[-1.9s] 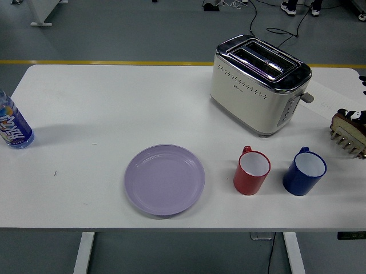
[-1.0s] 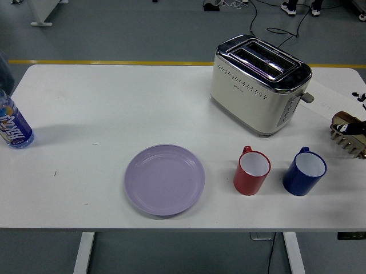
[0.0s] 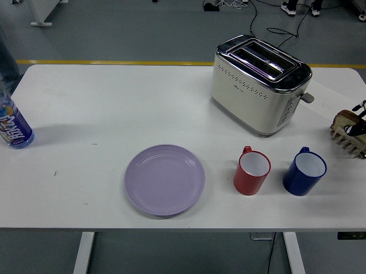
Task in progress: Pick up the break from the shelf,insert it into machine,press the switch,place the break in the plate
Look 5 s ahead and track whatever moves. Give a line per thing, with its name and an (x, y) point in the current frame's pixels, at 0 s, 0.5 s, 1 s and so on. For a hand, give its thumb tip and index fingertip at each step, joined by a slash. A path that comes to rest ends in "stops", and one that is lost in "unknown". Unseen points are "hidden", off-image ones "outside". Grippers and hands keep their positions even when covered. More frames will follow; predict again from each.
slice of bread: (351, 131) (352, 129) (353, 126) (357, 113) (356, 99) (353, 47) (324, 22) (292, 24) (276, 26) (272, 26) (271, 29)
black and white robot hand: (344, 127)/(352, 110) (348, 126)/(353, 111) (349, 122)/(355, 108) (356, 105)/(361, 95) (360, 89)/(365, 81) (364, 31)/(365, 25) (328, 4)/(333, 1) (291, 8)/(296, 3) (273, 9)/(277, 4) (268, 10)/(273, 5) (267, 15)/(272, 9)

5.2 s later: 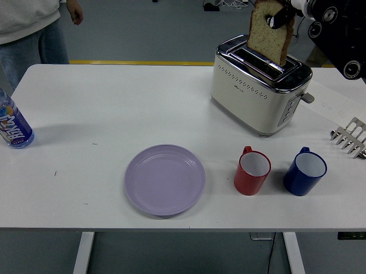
slice of bread: (271, 32) (269, 37) (269, 39) (267, 41) (266, 41) (269, 38) (266, 34) (264, 37) (262, 42) (261, 47) (259, 52)
black and white robot hand: (267, 18)/(272, 12) (265, 25)/(270, 17) (265, 27)/(269, 19) (263, 30)/(268, 21) (262, 29)/(267, 21) (268, 26)/(271, 18) (263, 21)/(268, 14) (261, 24)/(266, 16) (260, 29)/(264, 21) (258, 35)/(262, 23) (255, 36)/(260, 15)

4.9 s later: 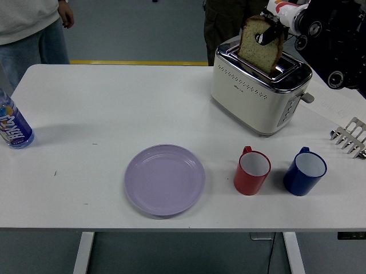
slice of bread: (260, 48) (254, 68) (254, 67) (254, 67) (254, 67) (254, 67) (254, 67) (254, 67) (254, 68) (254, 69) (253, 73)
gray toaster lever: (307, 98) (307, 99) (307, 99) (307, 99) (307, 99) (307, 99) (307, 99) (307, 99) (306, 99) (305, 101) (303, 105)
black and white robot hand: (256, 36)/(261, 17) (250, 37)/(257, 7) (277, 18)/(289, 1) (312, 21)/(324, 10) (319, 54)/(324, 42) (308, 89)/(311, 82) (304, 100)/(307, 95) (305, 101)/(308, 96) (306, 102)/(308, 97) (303, 105)/(306, 100) (301, 110)/(303, 104)

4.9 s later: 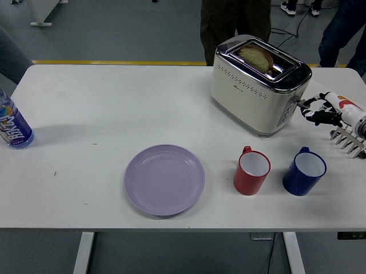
slice of bread: (253, 73) (252, 77) (250, 79) (251, 76) (255, 64) stops
gray toaster lever: (304, 104) (301, 108) (299, 112) (301, 109) (307, 98) stops
black and white robot hand: (301, 109)/(304, 103) (300, 113)/(303, 108) (299, 118)/(301, 113) (300, 118)/(302, 113) (308, 113)/(311, 110) (321, 95)/(324, 91) (329, 72)/(334, 64) (317, 57)/(327, 41) (305, 46)/(313, 31) (293, 40)/(300, 26) (284, 38)/(292, 23)

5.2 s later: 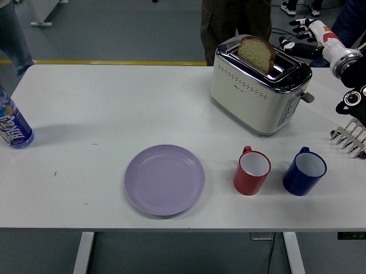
black and white robot hand: (281, 39)/(289, 23) (273, 42)/(283, 26) (263, 43)/(272, 26) (255, 40)/(266, 21) (242, 42)/(254, 21) (241, 45)/(253, 23) (245, 49)/(253, 30) (244, 52)/(251, 34) (249, 53)/(256, 37) (252, 54)/(259, 39) (252, 54)/(259, 41)

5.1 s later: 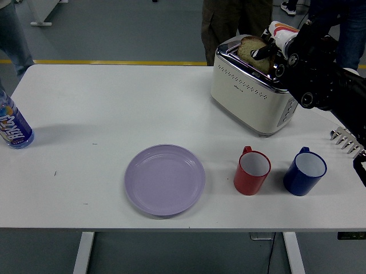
slice of bread: (254, 65) (254, 64) (254, 62) (253, 55) (257, 45) (258, 35) (257, 27) (253, 21) (244, 19) (233, 21) (228, 23)
black and white robot hand: (252, 54)/(259, 41) (254, 52)/(259, 42) (254, 49)/(258, 39) (251, 40)/(255, 31) (255, 28)/(260, 19) (258, 18)/(263, 11) (259, 9)/(264, 4) (255, 3)/(260, 0) (246, 2)/(251, 0) (235, 2)/(241, 0) (230, 3)/(236, 0)

